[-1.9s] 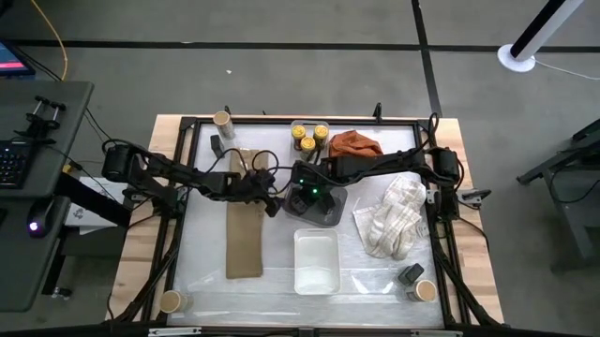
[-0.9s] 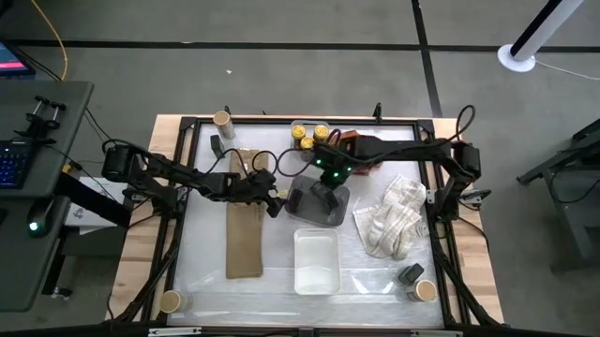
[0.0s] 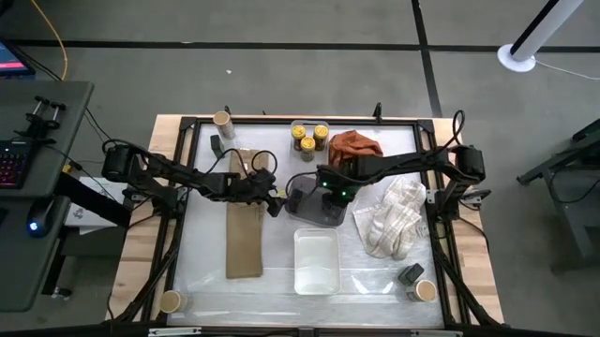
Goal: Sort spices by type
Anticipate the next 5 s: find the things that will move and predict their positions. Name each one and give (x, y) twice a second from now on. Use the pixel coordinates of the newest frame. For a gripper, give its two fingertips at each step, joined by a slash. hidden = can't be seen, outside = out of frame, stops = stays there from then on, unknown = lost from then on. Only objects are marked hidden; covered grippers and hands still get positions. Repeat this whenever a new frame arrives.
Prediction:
robot's left gripper: (277, 188)/(288, 200) (277, 188)/(288, 200) (279, 187)/(290, 199) (280, 186)/(291, 198) (279, 184)/(291, 195) (279, 182)/(290, 193) (272, 177)/(284, 188) (274, 187)/(284, 198) (281, 184)/(290, 199) (283, 188)/(291, 203) (283, 190)/(291, 205)
robot's right gripper: (336, 204)/(336, 204) (329, 207)/(329, 207) (319, 205)/(319, 205) (323, 206)/(323, 206) (320, 200)/(320, 200) (316, 200)/(316, 200) (339, 189)/(339, 189) (360, 206)/(360, 206) (355, 198)/(355, 198) (347, 186)/(347, 186) (357, 182)/(357, 182)

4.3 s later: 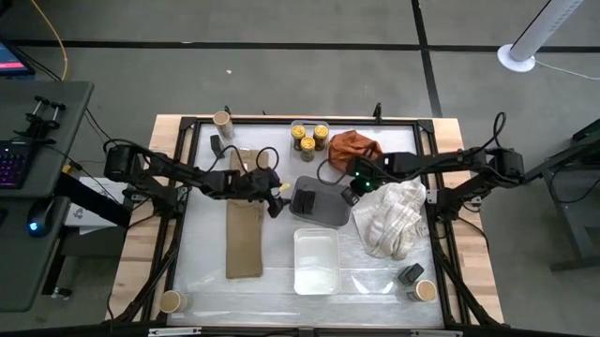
black spice container: (217, 147) (217, 147) (217, 147) (217, 147) (217, 147) hidden (217, 147) (217, 147) (217, 147) (226, 145) (258, 154)
robot's left gripper: (283, 186)/(291, 201) (283, 191)/(291, 206) (283, 189)/(291, 204) (283, 187)/(290, 204) (283, 184)/(290, 201) (256, 160)/(269, 173) (217, 136)/(236, 141) (210, 144)/(230, 142) (206, 146)/(224, 141) (213, 146)/(218, 145) (256, 148)/(261, 152)
robot's right gripper: (351, 189)/(351, 189) (348, 179)/(348, 179) (361, 202)/(361, 201) (350, 199)/(350, 199) (347, 191)/(347, 191) (350, 191)/(350, 191) (351, 188)/(351, 188) stops

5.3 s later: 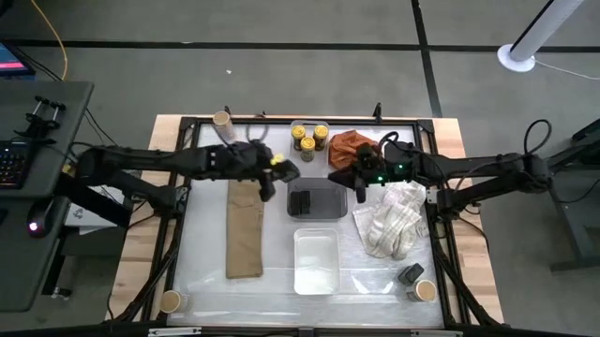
black spice container: (289, 171) (299, 173) (310, 176) (316, 177) (316, 176) (321, 180) (325, 187) (326, 192) (327, 196) (329, 200) (329, 202)
robot's left gripper: (284, 166)/(286, 172) (315, 173)/(316, 180) (316, 175)/(316, 182) (317, 174)/(318, 182) (317, 175)/(317, 182) (302, 158)/(305, 176) (279, 162)/(287, 177) (278, 157)/(286, 172) stops
robot's right gripper: (328, 177)/(328, 176) (323, 188)/(324, 173) (324, 184)/(326, 166) (316, 188)/(318, 170) (317, 182)/(318, 174) (322, 179)/(324, 172) (331, 190)/(335, 184) (323, 193)/(327, 188) (320, 195)/(325, 189) (319, 198)/(327, 190) (320, 195)/(327, 184)

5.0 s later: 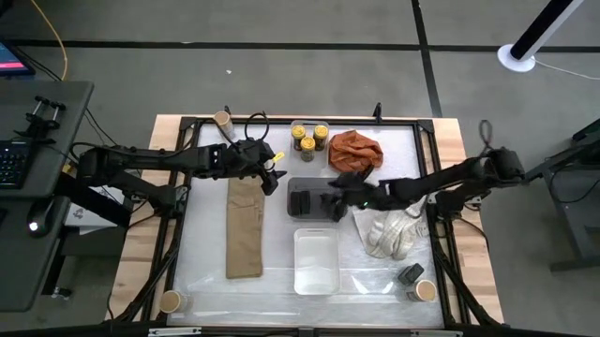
robot's left gripper: (278, 156)/(286, 171) (277, 155)/(286, 170) (277, 155)/(286, 169) (276, 153)/(286, 167) (266, 167)/(273, 182) (273, 199)/(274, 200) (281, 210)/(281, 210) (286, 214)/(286, 214) (289, 213)/(289, 213) stops
robot's right gripper: (320, 195)/(327, 184) (340, 187)/(340, 186) (337, 192)/(337, 192) (338, 202)/(338, 202) (334, 199)/(334, 199) (339, 198)/(339, 198) (337, 203)/(337, 203) (337, 212)/(337, 212) (335, 214)/(335, 214) (331, 210)/(331, 210) (329, 202)/(329, 202)

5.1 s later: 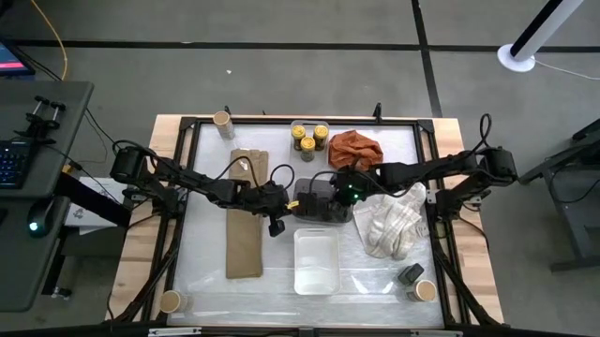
robot's left gripper: (292, 213)/(292, 213) (292, 212)/(292, 212) (292, 212)/(292, 212) (292, 212)/(292, 212) (292, 212)/(292, 212) (292, 212)/(292, 212) (292, 212)/(292, 212) (282, 195)/(282, 195) (248, 124)/(253, 129) (212, 111)/(232, 117) (212, 116)/(232, 118)
robot's right gripper: (329, 202)/(329, 202) (336, 206)/(336, 206) (334, 210)/(334, 210) (331, 211)/(331, 211) (329, 208)/(329, 208) (327, 203)/(327, 203) (327, 205)/(327, 205) (333, 200)/(333, 200) (335, 187)/(335, 187) stops

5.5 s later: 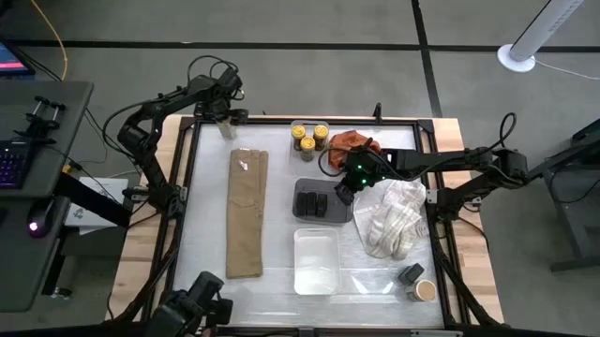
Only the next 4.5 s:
spice jar with tan lid: (225, 125) (252, 174) (278, 222) (299, 242) (310, 243) stops
robot's left gripper: (218, 122)/(233, 124) (230, 113)/(242, 117) (278, 188)/(282, 202) (306, 240)/(307, 257) (304, 231)/(303, 248) (307, 225)/(304, 246) (296, 195)/(299, 217) (287, 207)/(294, 225) (293, 208)/(299, 226) (292, 207)/(299, 225)
robot's right gripper: (335, 189)/(335, 189) (341, 181)/(341, 181) (361, 194)/(361, 194) (364, 204)/(364, 204) (362, 204)/(362, 204) (357, 206)/(357, 206) (361, 223)/(362, 222) (397, 270)/(404, 255) (412, 275)/(411, 256) (416, 280)/(410, 261)

